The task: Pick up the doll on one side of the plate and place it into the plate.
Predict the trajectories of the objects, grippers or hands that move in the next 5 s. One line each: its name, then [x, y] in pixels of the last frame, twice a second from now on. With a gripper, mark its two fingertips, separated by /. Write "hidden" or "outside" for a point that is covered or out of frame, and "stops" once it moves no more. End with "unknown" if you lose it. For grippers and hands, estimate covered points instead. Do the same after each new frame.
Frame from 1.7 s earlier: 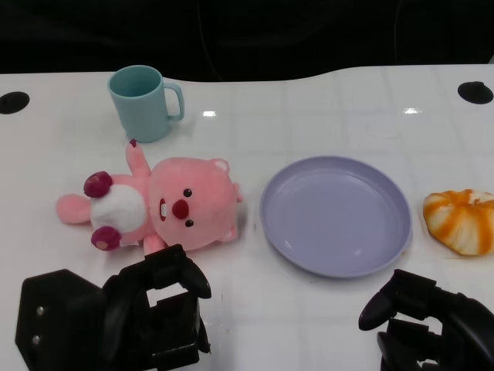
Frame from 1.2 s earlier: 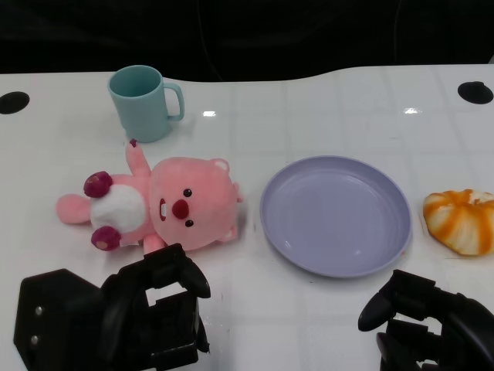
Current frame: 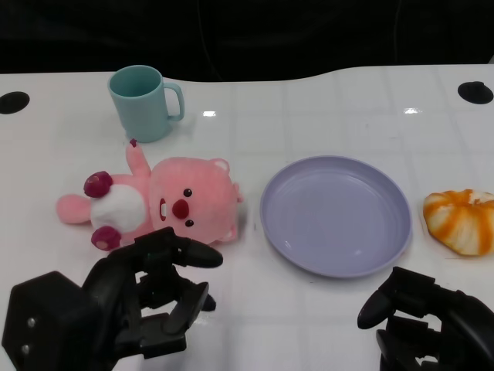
left gripper: [205, 284]/[222, 260] [185, 269]/[203, 219] [164, 254]/[184, 179] [144, 239]/[165, 138] [138, 238]/[155, 140] [130, 238]/[148, 154] [127, 232]/[147, 168] [127, 228]/[147, 171] stops

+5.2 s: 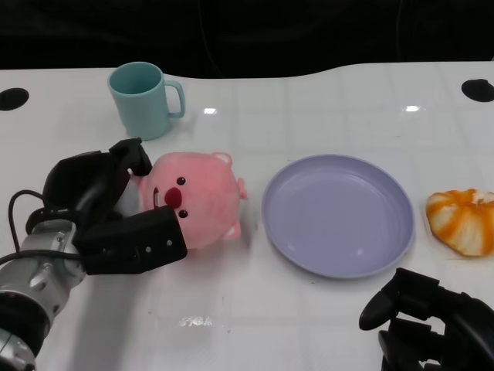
pink plush doll: [156, 199] [170, 184] [224, 172] [299, 175] [335, 177] [340, 200] [335, 203] [331, 206] stops
left gripper: [130, 230]/[147, 171] [142, 215]/[160, 153] [193, 199]/[214, 139] [263, 199]/[283, 144] [299, 201]/[318, 145] [301, 211]/[332, 145] [288, 215]/[312, 134] [275, 219]/[292, 123] [254, 237]/[266, 134] [246, 252]/[258, 167] [218, 268]/[237, 239]
right gripper: [381, 332]/[362, 326] [381, 333]/[361, 328] [379, 334]/[360, 328] [376, 339]/[357, 334] [372, 341]/[353, 336] [372, 342]/[353, 337] [375, 341]/[355, 336] [377, 340]/[358, 335] [378, 341]/[358, 335] [378, 340]/[358, 335] [377, 334]/[357, 328]

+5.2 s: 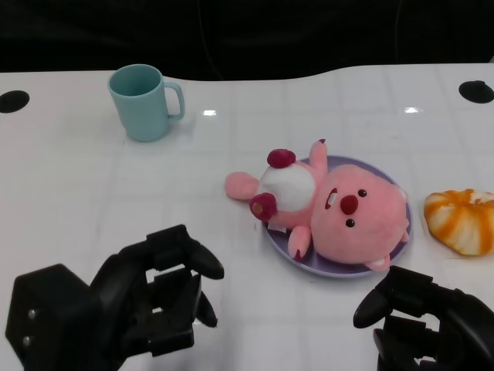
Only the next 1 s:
left gripper: [198, 277]/[222, 276] [198, 300]/[213, 300] [196, 298]/[209, 296]

